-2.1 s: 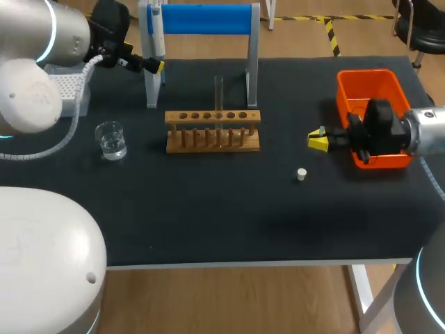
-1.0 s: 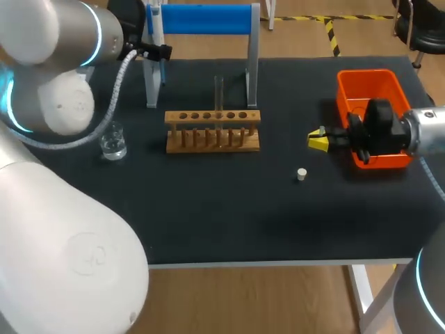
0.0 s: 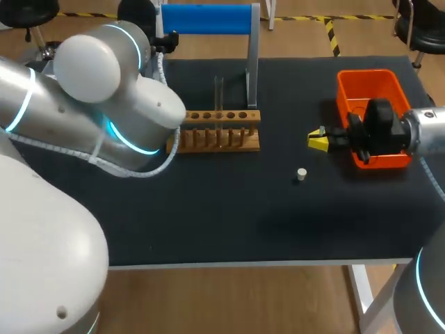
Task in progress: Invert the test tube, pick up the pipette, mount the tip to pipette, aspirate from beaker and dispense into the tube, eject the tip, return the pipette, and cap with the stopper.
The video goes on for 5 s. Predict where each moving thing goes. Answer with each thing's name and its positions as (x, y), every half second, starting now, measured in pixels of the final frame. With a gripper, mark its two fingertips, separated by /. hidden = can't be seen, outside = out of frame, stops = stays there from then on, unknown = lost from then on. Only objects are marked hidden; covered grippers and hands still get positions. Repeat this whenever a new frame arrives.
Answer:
white and blue pipette: (159, 38) (159, 38) (159, 38) (159, 38) (159, 38) (159, 38) (159, 38) (159, 38) (159, 37) (160, 33) (162, 28)
robot's left gripper: (136, 28)/(171, 32) (141, 24)/(175, 26) (142, 23)/(172, 23) (146, 21)/(168, 21) (149, 19)/(166, 19) (148, 18)/(166, 19) (149, 17)/(165, 18) (150, 16)/(165, 17) (153, 17)/(162, 17) (152, 13)/(161, 13) (152, 5)/(161, 6)

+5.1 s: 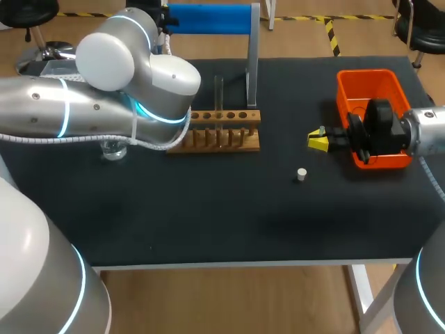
white and blue pipette: (163, 27) (159, 22) (170, 25) (167, 31) (165, 38) (187, 42) (217, 45) (227, 47) (229, 52) stops
robot's left gripper: (154, 5)/(163, 6) (155, 2)/(164, 4) (169, 4)/(178, 8) (175, 17)/(183, 21) (167, 17)/(174, 21) (199, 18)/(204, 24) (226, 22)/(229, 29) (237, 22)/(240, 30) (239, 25)/(242, 33) (239, 28)/(241, 36) (239, 28)/(241, 36)

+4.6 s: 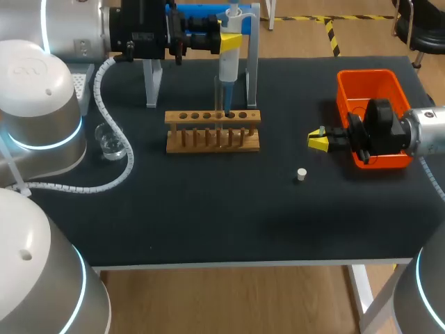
translucent blue pipette tip: (320, 136) (320, 136) (320, 136) (320, 136) (318, 137) (306, 137) (277, 134) (252, 131) (236, 129) (227, 130) (226, 128)
robot's right gripper: (306, 142)/(306, 140) (306, 142)/(306, 140) (306, 142)/(306, 140) (306, 142)/(306, 140) (306, 142)/(306, 140) (293, 144)/(293, 142) (264, 139)/(263, 137) (238, 136)/(237, 134) (222, 135)/(221, 133) (212, 136)/(212, 135) (212, 135)/(211, 133)

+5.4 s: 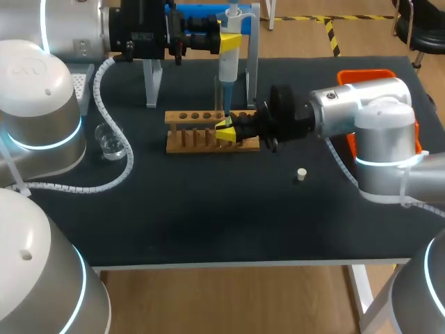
robot's right gripper: (213, 133)/(213, 131) (213, 133)/(212, 131) (212, 131)/(211, 129) (209, 131)/(209, 129) (207, 132)/(206, 130) (209, 132)/(208, 130) (209, 132)/(208, 130) (210, 130)/(210, 128) (210, 126)/(209, 124) (213, 118)/(213, 116) (218, 132)/(213, 116)

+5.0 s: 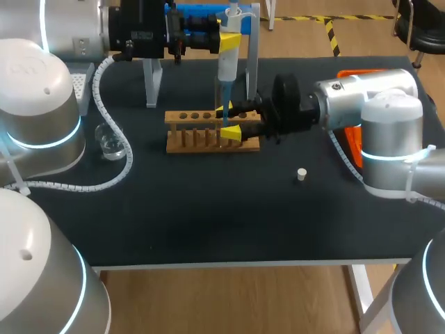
white and blue pipette: (229, 53) (229, 53) (229, 53) (229, 53) (210, 50) (150, 52) (97, 52) (85, 53) stops
translucent blue pipette tip: (225, 122) (225, 122) (225, 122) (225, 122) (208, 119) (157, 117) (111, 114) (102, 113) stops
robot's left gripper: (238, 28)/(240, 36) (238, 28)/(240, 36) (238, 28)/(240, 36) (238, 28)/(240, 36) (227, 24)/(230, 32) (155, 28)/(159, 35) (96, 26)/(100, 33) (84, 29)/(88, 35) stops
robot's right gripper: (218, 132)/(213, 116) (254, 158)/(247, 130) (280, 163)/(274, 133) stops

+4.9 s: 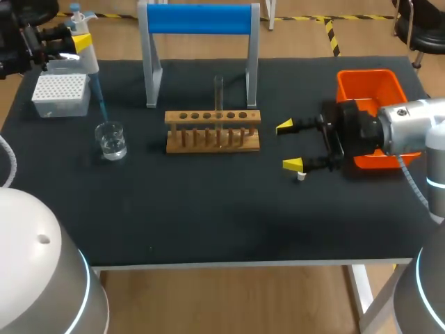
robot's right gripper: (280, 163)/(274, 133) (267, 165)/(262, 136) (209, 165)/(210, 136) (171, 169)/(175, 140) (151, 170)/(161, 141) (145, 166)/(158, 139) (145, 162)/(159, 134) (144, 161)/(160, 134) stops

